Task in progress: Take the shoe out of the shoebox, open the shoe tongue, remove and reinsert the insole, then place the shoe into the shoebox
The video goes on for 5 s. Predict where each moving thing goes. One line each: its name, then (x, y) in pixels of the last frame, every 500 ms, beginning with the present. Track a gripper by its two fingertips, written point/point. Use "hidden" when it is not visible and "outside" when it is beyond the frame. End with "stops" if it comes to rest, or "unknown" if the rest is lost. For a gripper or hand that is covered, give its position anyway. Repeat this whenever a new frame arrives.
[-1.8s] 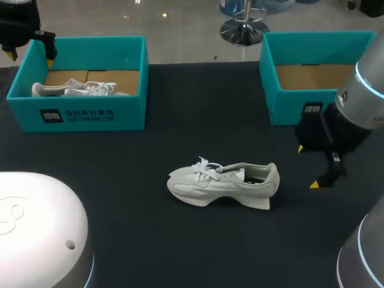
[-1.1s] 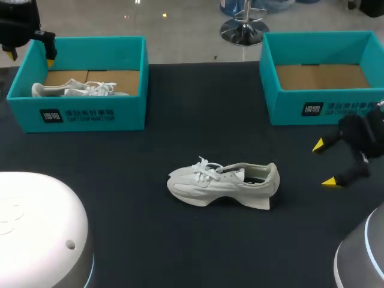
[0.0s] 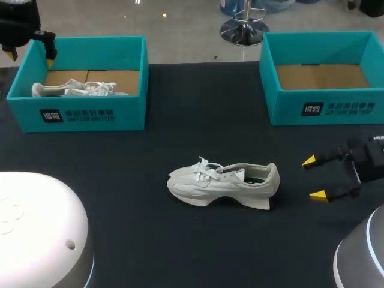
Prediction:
robot's right gripper: (310, 196)/(303, 169) (312, 199)/(307, 172) (313, 198)/(308, 171) (296, 197)/(292, 170) (279, 202)/(277, 176) (266, 205)/(268, 179) (257, 206)/(261, 181) (255, 207)/(259, 184) (258, 205)/(261, 182) (263, 197)/(262, 174) (264, 196)/(262, 174)

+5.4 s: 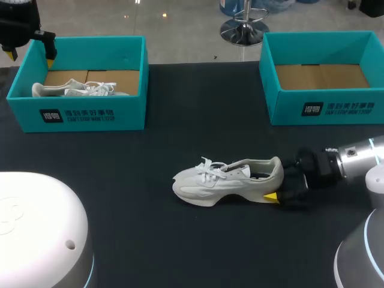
robot's left gripper: (48, 65)/(16, 59) (48, 65)/(16, 59) (66, 71)/(33, 67) (103, 105)/(68, 103) (104, 108)/(69, 105) (142, 122)/(111, 129) (158, 124)/(137, 140) (155, 119)/(149, 141) (163, 134)/(174, 156) (157, 138)/(182, 154) (165, 147)/(198, 154)

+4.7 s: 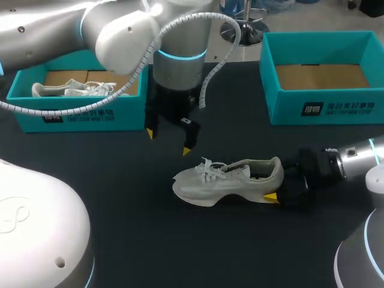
robot's left gripper: (155, 138)/(183, 152) (174, 152)/(207, 155) (202, 159)/(233, 156) (216, 165)/(248, 165) (222, 164)/(253, 167) (222, 172)/(251, 177) (227, 174)/(239, 177) (219, 168)/(220, 168) (197, 164)/(209, 166) (202, 158)/(220, 157) (203, 159)/(204, 159)

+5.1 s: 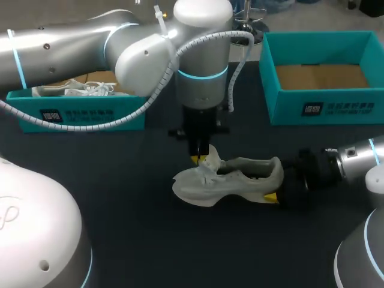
robot's left gripper: (198, 161)/(199, 161) (186, 172)/(187, 171) (186, 162)/(206, 166) (187, 147)/(213, 168) (204, 146)/(219, 175) (226, 157)/(230, 171) (242, 165)/(242, 166) (245, 173)/(245, 174) (242, 185)/(242, 186) (241, 182)/(242, 189) (241, 177)/(241, 185)

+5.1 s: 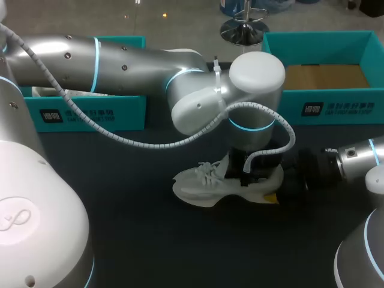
robot's left gripper: (240, 179)/(240, 186) (239, 188)/(239, 189) (241, 186)/(241, 186) (237, 179)/(237, 179) (234, 177)/(234, 178) (242, 180)/(242, 181) (244, 182)/(244, 188) (243, 180)/(242, 189) (242, 187)/(242, 189) (244, 184)/(244, 185) (241, 175)/(241, 176)

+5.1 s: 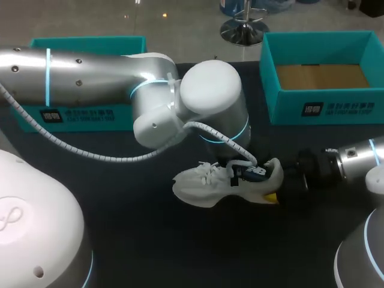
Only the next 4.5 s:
blue and black insole: (229, 179) (230, 174) (242, 177) (255, 179) (255, 179) (257, 173) (261, 160) (259, 118) (236, 87) (216, 78)
robot's left gripper: (239, 173)/(239, 174) (235, 169)/(235, 169) (246, 177)/(246, 177) (260, 175)/(260, 176) (253, 164)/(256, 183) (257, 167)/(259, 180) (270, 163)/(270, 165) (273, 108)/(274, 110) (239, 77)/(239, 78) (225, 72)/(225, 72)

